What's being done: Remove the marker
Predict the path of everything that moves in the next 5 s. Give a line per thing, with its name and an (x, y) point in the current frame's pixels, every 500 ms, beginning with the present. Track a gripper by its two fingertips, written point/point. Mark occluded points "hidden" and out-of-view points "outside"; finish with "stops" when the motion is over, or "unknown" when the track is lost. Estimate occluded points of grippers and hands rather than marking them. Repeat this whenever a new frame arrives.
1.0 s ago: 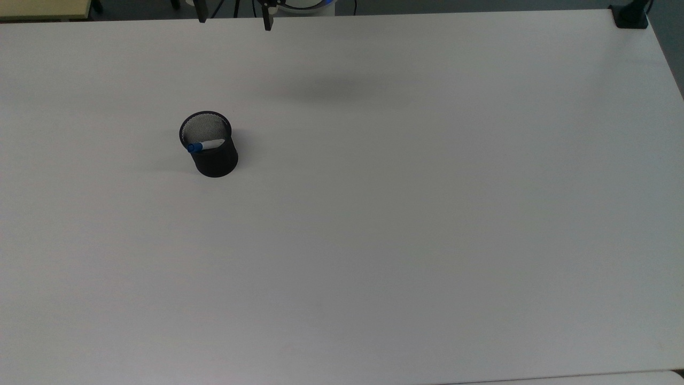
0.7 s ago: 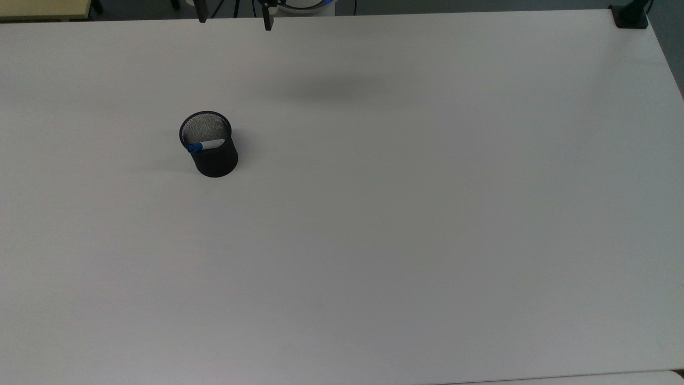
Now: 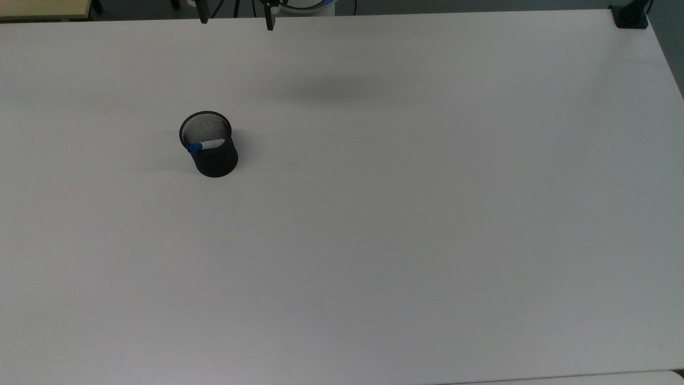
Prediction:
white marker with blue cap: (207, 145) (207, 145) (207, 145) (207, 145) (207, 145) (207, 145) (206, 144) (195, 129) (198, 90) (244, 88) (301, 120)
gripper: (209, 22)/(267, 27) (212, 50)/(268, 48) (232, 108)/(284, 108) (239, 128)/(289, 129) (204, 133)/(253, 139) (179, 148)/(220, 157) (185, 155)/(206, 159) (180, 148)/(190, 151) (155, 92)/(165, 95) (244, 100)/(253, 102) (292, 146)/(300, 147)

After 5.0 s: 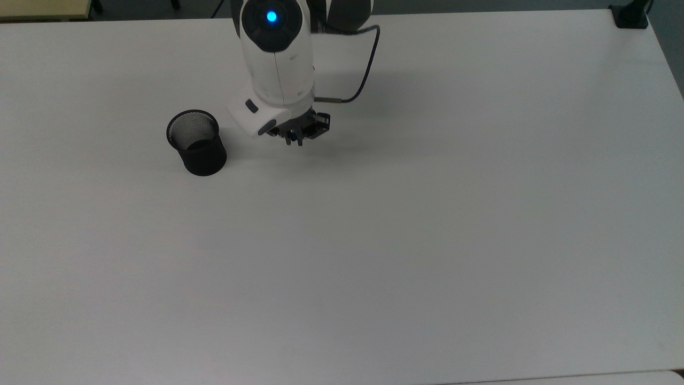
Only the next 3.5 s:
white marker with blue cap: (300, 119) (307, 137) (319, 147) (308, 146) (310, 146) (319, 147) (312, 147) (307, 146)
gripper: (291, 143)/(299, 143) (297, 168)/(305, 168) (284, 169)/(316, 170) (274, 164)/(318, 167) (240, 100)/(293, 108) (211, 35)/(267, 47) (205, 28)/(262, 38) (183, 31)/(241, 40)

